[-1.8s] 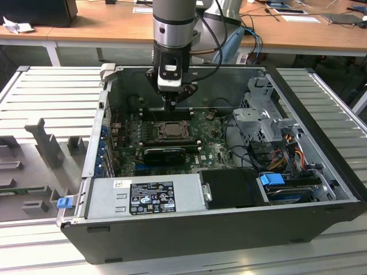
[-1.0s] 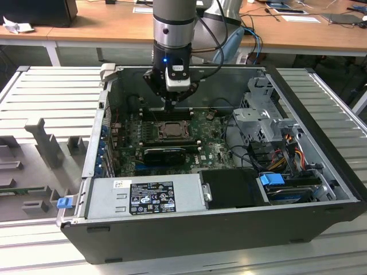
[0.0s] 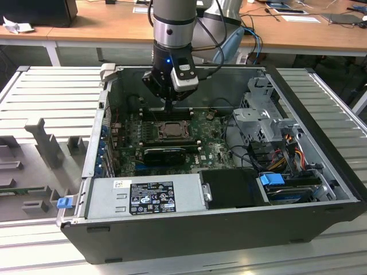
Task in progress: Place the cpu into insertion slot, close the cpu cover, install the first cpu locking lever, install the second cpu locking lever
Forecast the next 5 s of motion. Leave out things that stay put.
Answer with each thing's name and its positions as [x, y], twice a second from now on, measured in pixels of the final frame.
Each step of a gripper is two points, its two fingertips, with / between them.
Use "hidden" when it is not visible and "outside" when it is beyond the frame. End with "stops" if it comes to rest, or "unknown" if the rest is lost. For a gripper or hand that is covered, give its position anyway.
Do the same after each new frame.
gripper: [169, 112]/[169, 112] [169, 112]/[168, 112] [168, 112]/[168, 112] [164, 113]/[164, 113] [163, 113]/[163, 113] [163, 113]/[162, 113] [161, 113]/[160, 113] [160, 113]/[160, 113] [159, 113]/[158, 113] [156, 114]/[156, 114] [150, 115]/[150, 115]

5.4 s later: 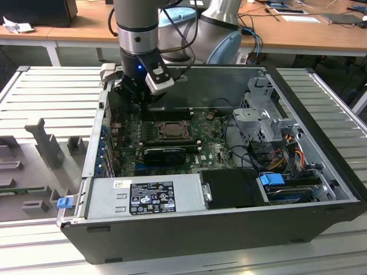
metal cpu locking lever: [154, 115] [154, 114] [155, 114] [155, 114] [157, 114] [163, 115] [169, 116] stops
gripper: [144, 115]/[144, 115] [143, 113]/[143, 113] [143, 111]/[143, 111] [145, 110]/[145, 110] [149, 110]/[149, 110] [155, 110]/[155, 110] [162, 110]/[162, 110] stops

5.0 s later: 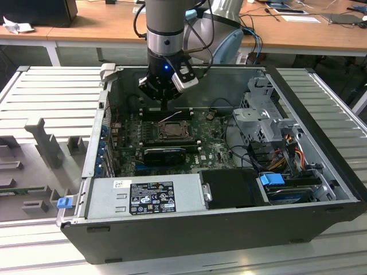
gripper: [164, 111]/[164, 111] [169, 114]/[169, 114] [169, 114]/[169, 114] [170, 114]/[170, 114] [173, 115]/[173, 115] [175, 116]/[175, 116] [176, 116]/[176, 116] [177, 118]/[177, 118] stops

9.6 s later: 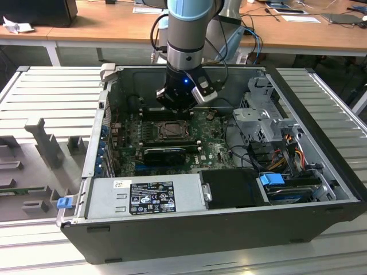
gripper: [179, 120]/[178, 120] [179, 118]/[179, 118] [179, 113]/[179, 113] [180, 112]/[179, 112] [180, 114]/[180, 114] [180, 117]/[180, 117] [181, 122]/[181, 122] [181, 127]/[181, 127] [182, 128]/[181, 128] [182, 130]/[181, 130] [178, 133]/[178, 133]

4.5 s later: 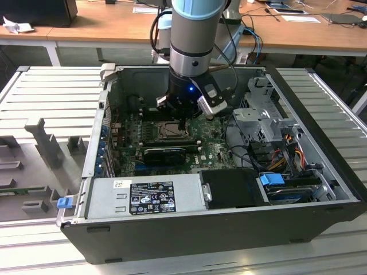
gripper: [182, 130]/[181, 130] [178, 133]/[178, 133] [172, 135]/[172, 135] [168, 136]/[168, 136] [167, 139]/[166, 139] [165, 140]/[165, 140] [162, 140]/[162, 140] [161, 141]/[160, 141] [159, 141]/[159, 141] stops

